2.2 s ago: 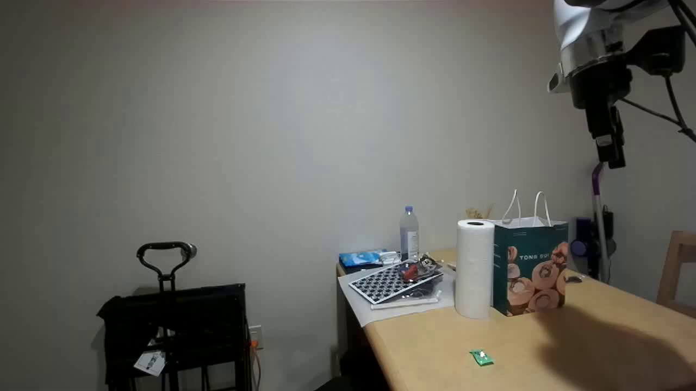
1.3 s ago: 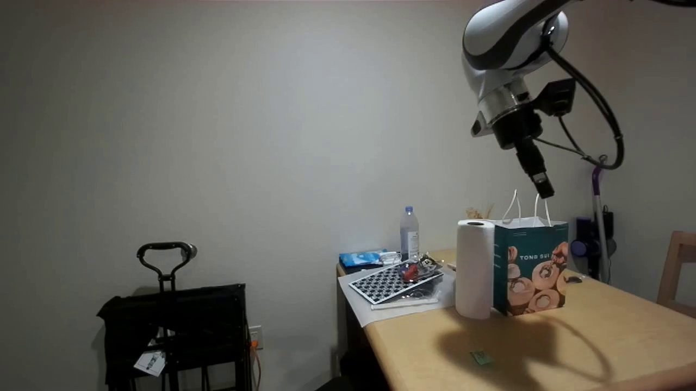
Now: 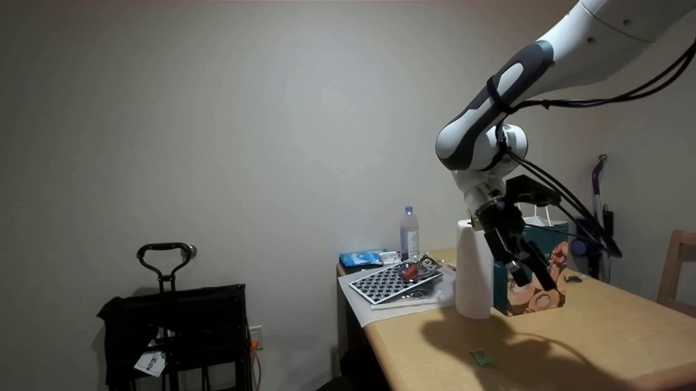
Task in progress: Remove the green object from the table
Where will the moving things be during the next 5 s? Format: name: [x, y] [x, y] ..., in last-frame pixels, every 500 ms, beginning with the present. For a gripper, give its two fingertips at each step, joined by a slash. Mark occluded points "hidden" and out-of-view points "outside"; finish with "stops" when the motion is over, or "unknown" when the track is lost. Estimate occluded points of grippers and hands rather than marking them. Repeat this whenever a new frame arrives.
gripper: [552, 289]/[527, 286] [537, 303]/[508, 298] [513, 351]/[479, 352] [504, 354]/[463, 350] [489, 348]/[450, 344] [481, 344]/[444, 341] [508, 349]/[472, 352] [501, 348]/[465, 351] [489, 354]/[467, 356] [493, 358]/[481, 359] [499, 354]/[470, 356]

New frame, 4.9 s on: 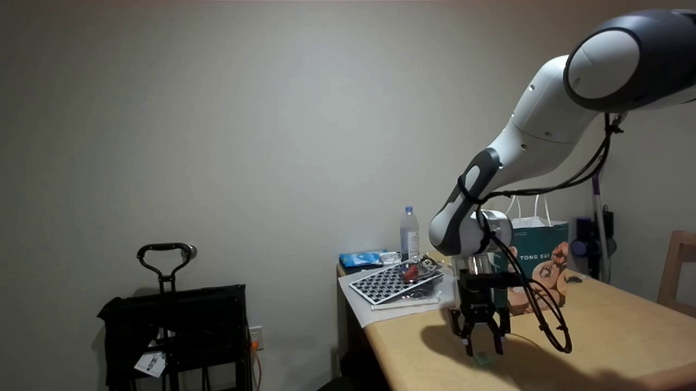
small green packet: [481, 357] [480, 357] [470, 357] [447, 344] [415, 335] [394, 333] [370, 334] [356, 334] [342, 334] [347, 333] [364, 333]
gripper: [499, 355]/[472, 356] [489, 356]/[460, 358] [478, 359]/[466, 360] [452, 346]/[448, 347] [414, 334]/[409, 337] [405, 333]/[401, 336] [370, 334]/[367, 337] [354, 332]/[351, 335] [355, 322]/[340, 337] [365, 307]/[342, 335] [386, 305]/[365, 336]

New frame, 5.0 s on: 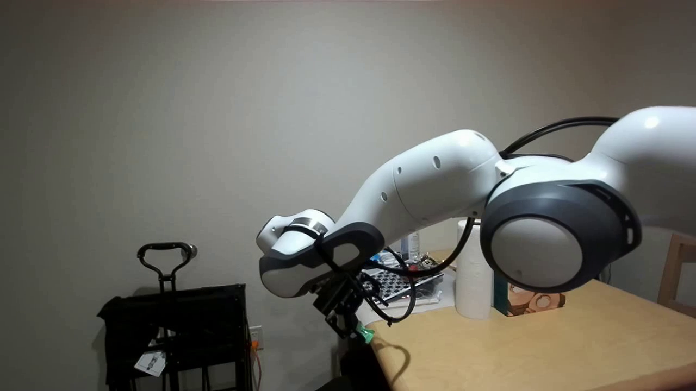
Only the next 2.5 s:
small green packet: [364, 333] [343, 332] [341, 328] [357, 326] hidden hidden
gripper: [386, 305]/[365, 336] [367, 308]/[345, 337] [358, 303]/[333, 329] [382, 300]/[357, 324] [385, 304]/[358, 327] [367, 313]/[339, 336]

